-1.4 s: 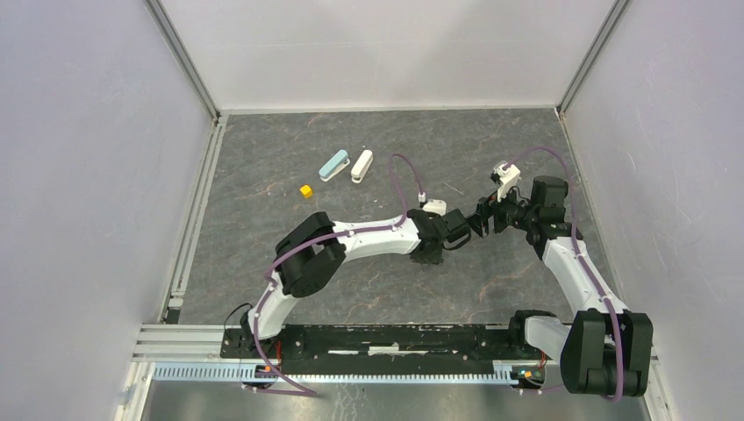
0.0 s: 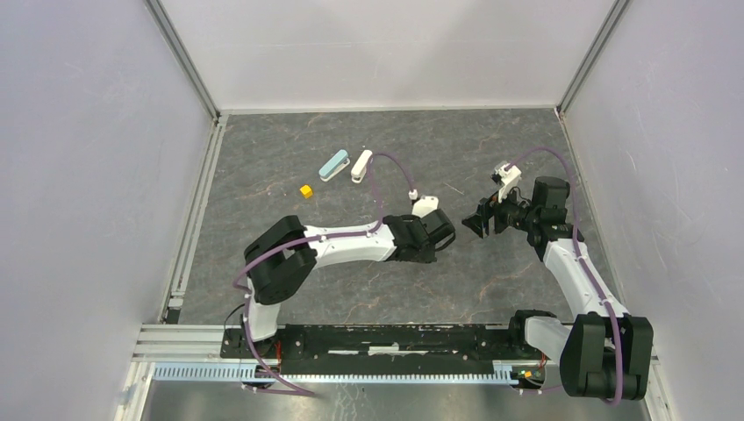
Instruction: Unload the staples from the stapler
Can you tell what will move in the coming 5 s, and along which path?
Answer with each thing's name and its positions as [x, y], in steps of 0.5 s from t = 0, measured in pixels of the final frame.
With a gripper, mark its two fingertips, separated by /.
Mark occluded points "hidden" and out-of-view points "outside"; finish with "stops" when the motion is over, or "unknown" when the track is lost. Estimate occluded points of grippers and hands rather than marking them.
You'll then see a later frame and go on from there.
robot's left gripper: [424, 254]/[426, 254] [409, 236]/[411, 236] [412, 222]/[412, 221] [416, 219]/[417, 219] [419, 217]/[420, 217] [423, 221]/[423, 221] [425, 223]/[426, 223] [424, 222]/[424, 222] [423, 222]/[423, 222] [422, 222]/[423, 222] [417, 217]/[421, 218]
robot's right gripper: [463, 220]/[479, 206] [448, 236]/[458, 222] [429, 251]/[431, 235] [430, 245]/[426, 233] [425, 231]/[420, 229] stops

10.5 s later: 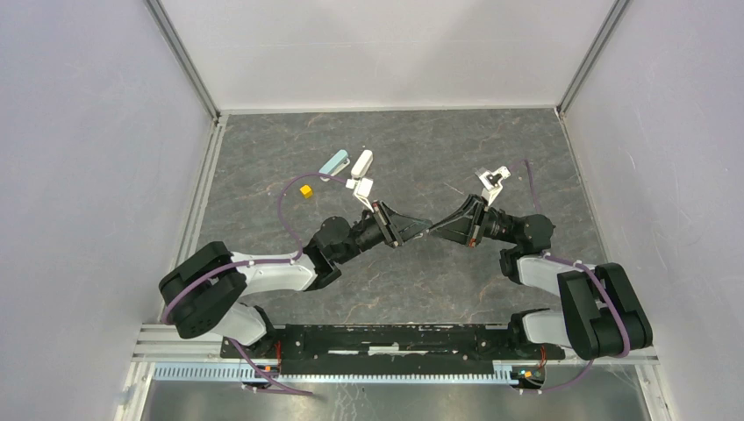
robot's left gripper: [428, 221]/[431, 221] [429, 220]/[429, 220] [424, 219]/[424, 219] [425, 214]/[425, 214] [427, 216]/[427, 216] [428, 216]/[428, 216] [408, 211]/[411, 210] [393, 205]/[398, 204] [399, 218]/[401, 218] [405, 226]/[406, 226] [402, 236]/[404, 236]
robot's right gripper: [428, 230]/[428, 228] [428, 229]/[428, 228] [429, 230]/[428, 224] [429, 229]/[428, 222] [429, 227]/[428, 222] [429, 225]/[428, 223] [429, 226]/[429, 224] [437, 214]/[438, 212] [441, 220]/[442, 218] [439, 222]/[441, 220] [430, 234]/[431, 232]

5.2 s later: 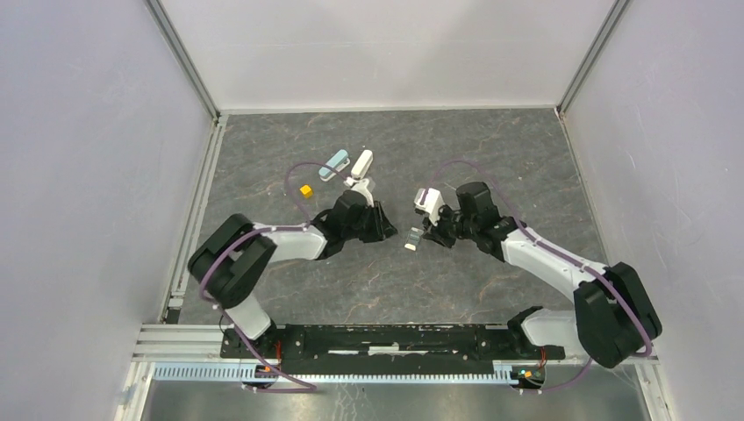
robot's left gripper: [391, 231]/[395, 231] [356, 218]/[368, 218] [344, 225]/[356, 224] stops

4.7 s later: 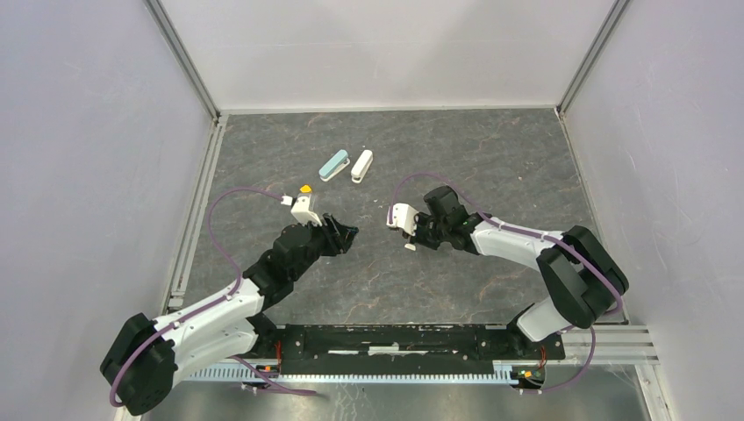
robot's left gripper: [343, 228]/[356, 228] [342, 229]/[355, 228] [342, 229]/[355, 228] [342, 228]/[355, 228] [355, 230]/[367, 229] [363, 236]/[376, 234] [331, 189]/[357, 190] [343, 216]/[366, 218] [351, 224]/[373, 229] [348, 223]/[370, 230] [342, 221]/[365, 226]
robot's right gripper: [413, 239]/[414, 236] [414, 239]/[414, 236] [414, 239]/[415, 235] [413, 241]/[415, 234] [416, 222]/[418, 217] [433, 219]/[436, 214] [444, 208]/[449, 198] [449, 222]/[454, 210] [477, 235]/[486, 218] [490, 240]/[502, 220] [486, 244]/[499, 221]

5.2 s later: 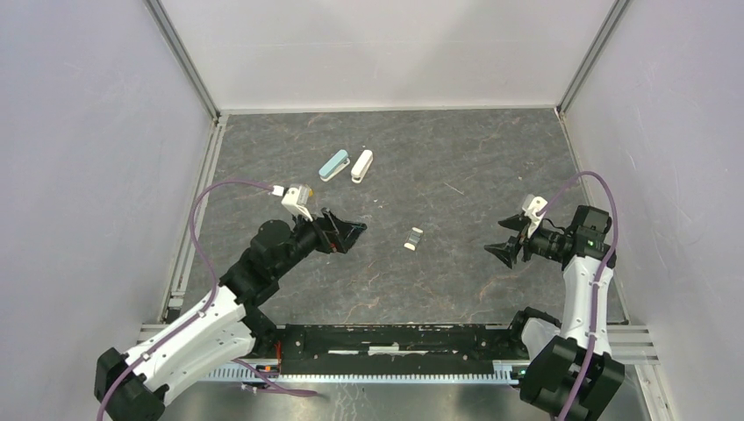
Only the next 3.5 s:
robot's left gripper: [341, 221]/[363, 224] [332, 216]/[355, 218] [328, 220]/[350, 223] [330, 221]/[351, 225] [330, 221]/[351, 225] [329, 221]/[350, 225] [314, 214]/[338, 219] [308, 209]/[334, 213]
robot's right gripper: [485, 245]/[498, 222] [484, 246]/[498, 222] [484, 245]/[498, 221] [484, 245]/[498, 221] [484, 245]/[498, 221] [483, 245]/[499, 220] [497, 221]/[522, 198] [505, 198]/[535, 182]

